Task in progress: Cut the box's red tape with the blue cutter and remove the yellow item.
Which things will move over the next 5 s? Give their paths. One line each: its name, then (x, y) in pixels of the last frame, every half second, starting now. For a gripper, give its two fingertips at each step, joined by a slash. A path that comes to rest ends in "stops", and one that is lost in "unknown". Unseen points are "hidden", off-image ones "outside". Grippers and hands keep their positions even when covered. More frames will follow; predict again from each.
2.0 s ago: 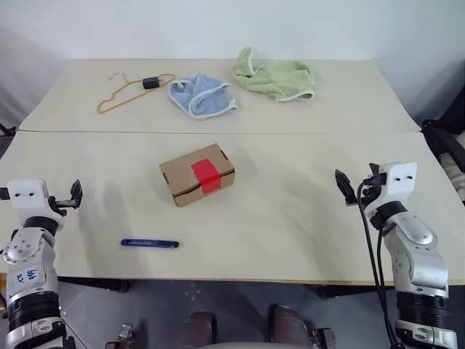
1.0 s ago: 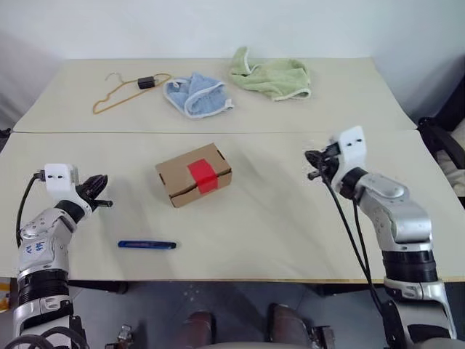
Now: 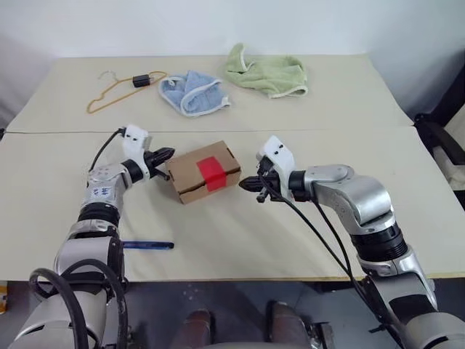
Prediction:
cardboard box with red tape: (203, 172) (233, 180) (258, 187) (263, 186) (266, 187) (267, 188) (270, 193) stops
left gripper: (172, 148)/(175, 151) (211, 170)/(213, 173) (233, 186)/(234, 189) (236, 182)/(238, 185) (236, 170)/(239, 174) (236, 161)/(238, 166) (237, 169)/(240, 174) (205, 151)/(211, 158) (184, 170)/(187, 187) (164, 189)/(164, 217) (147, 210)/(142, 245)
right gripper: (239, 185)/(241, 182) (256, 179)/(258, 176) (275, 166)/(277, 163) (284, 169)/(287, 166) (287, 194)/(290, 191) (291, 214)/(294, 211) (296, 216)/(299, 213) (340, 205)/(350, 196) (311, 222)/(318, 201) (281, 239)/(286, 206) (264, 253)/(266, 212)

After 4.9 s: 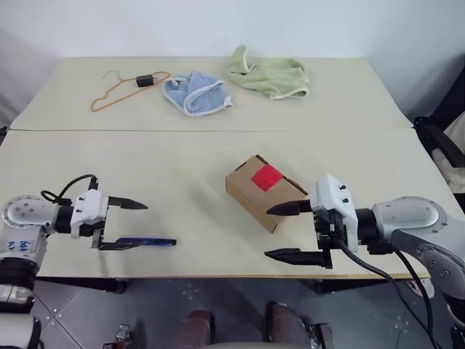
blue cutter: (148, 241) (148, 241) (148, 238) (147, 236) (150, 241) (149, 245) (149, 246) (147, 247) (159, 242) (176, 244) (181, 246)
left gripper: (148, 208)/(142, 244) (143, 220)/(139, 249) (138, 230)/(136, 245) (136, 235)/(136, 240) (140, 238)/(138, 248) (144, 234)/(139, 266) (143, 233)/(138, 265) (138, 243)/(136, 255) (152, 238)/(151, 246) (169, 238)/(168, 246) (171, 240)/(169, 248)
right gripper: (264, 253)/(266, 212) (263, 251)/(266, 212) (264, 249)/(268, 211) (265, 247)/(270, 209) (265, 243)/(271, 207) (265, 239)/(272, 203) (266, 238)/(272, 202) (266, 238)/(272, 202) (256, 226)/(267, 188) (221, 234)/(223, 222) (203, 246)/(203, 233)

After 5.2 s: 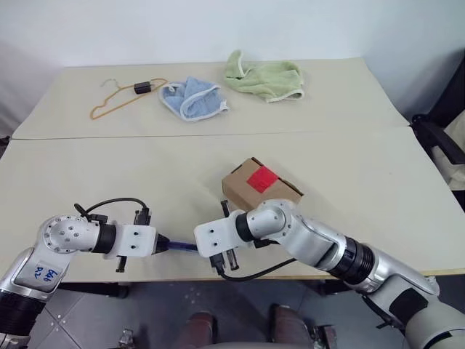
blue cutter: (182, 246) (182, 246) (182, 246) (183, 245) (188, 211) (210, 158) (228, 148) (229, 148) (230, 148) (232, 145) (233, 145)
left gripper: (170, 241)/(169, 249) (171, 241)/(169, 249) (171, 241)/(169, 249) (171, 240)/(170, 248) (180, 208)/(180, 215) (199, 157)/(201, 164) (215, 147)/(217, 154) (216, 147)/(218, 154) (217, 148)/(219, 155) (219, 144)/(221, 152) (219, 143)/(222, 152)
right gripper: (198, 252)/(198, 234) (195, 253)/(193, 237) (186, 252)/(185, 240) (187, 250)/(185, 238) (214, 181)/(220, 174) (229, 139)/(244, 120) (228, 150)/(239, 141) (230, 149)/(239, 140) (231, 148)/(239, 140) (235, 150)/(244, 139) (236, 147)/(242, 140)

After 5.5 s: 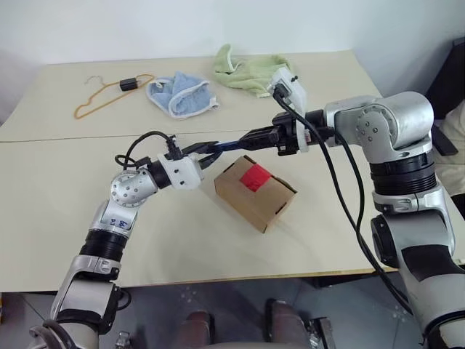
cardboard box with red tape: (256, 194) (256, 194) (257, 194) (261, 193) (263, 193) (263, 193) (263, 192) (265, 189) stops
blue cutter: (233, 145) (256, 132) (288, 136) (289, 151) (281, 154) (284, 157) (286, 158) (286, 157) stops
left gripper: (219, 142)/(222, 151) (181, 123)/(198, 154) (220, 148)/(232, 175) (241, 168)/(245, 179) (245, 174)/(247, 178) (248, 175)/(249, 178) (250, 175)/(251, 178) (252, 175)/(253, 178) (251, 175)/(252, 178) stops
right gripper: (238, 145)/(240, 140) (267, 132)/(269, 128) (298, 138)/(300, 133) (296, 152)/(298, 147) (287, 156)/(289, 151) (290, 159)/(292, 154) (294, 160)/(296, 155) (293, 158)/(295, 154) (292, 153)/(294, 148) (290, 154)/(293, 150) (290, 156)/(292, 152)

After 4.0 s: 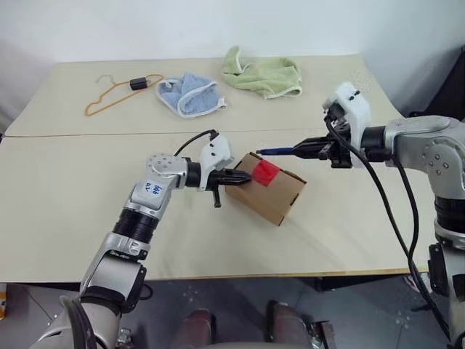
blue cutter: (285, 151) (284, 153) (284, 155) (287, 156) (290, 158) (294, 160) (301, 166) (308, 172) (327, 172) (346, 143) (346, 170)
right gripper: (292, 153)/(294, 148) (290, 154)/(293, 150) (290, 156)/(292, 152) (293, 158)/(295, 153) (297, 159)/(298, 154) (301, 161)/(302, 156) (307, 168)/(310, 162) (315, 175)/(318, 169) (336, 176)/(340, 170) (359, 148)/(366, 141) (356, 168)/(376, 153)

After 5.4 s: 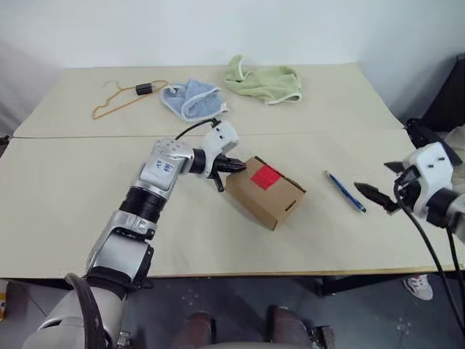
cardboard box with red tape: (266, 193) (266, 193) (264, 193) (264, 203) (271, 201) (271, 201) (271, 201) (272, 201) (277, 202) stops
left gripper: (245, 164)/(246, 168) (209, 172)/(211, 174) (237, 201)/(238, 205) (240, 194)/(241, 197) (242, 190)/(243, 193) (253, 186)/(254, 190) (261, 182)/(262, 186) (264, 190)/(264, 193) (266, 194)/(266, 197) stops
right gripper: (354, 183)/(384, 164) (329, 172)/(332, 169) (300, 195)/(302, 191) (286, 209)/(288, 206) (295, 199)/(297, 197) (287, 194)/(301, 187) (284, 188)/(308, 177) (287, 188)/(313, 178) (302, 203)/(327, 193) (318, 219)/(341, 207) (304, 215)/(324, 204)

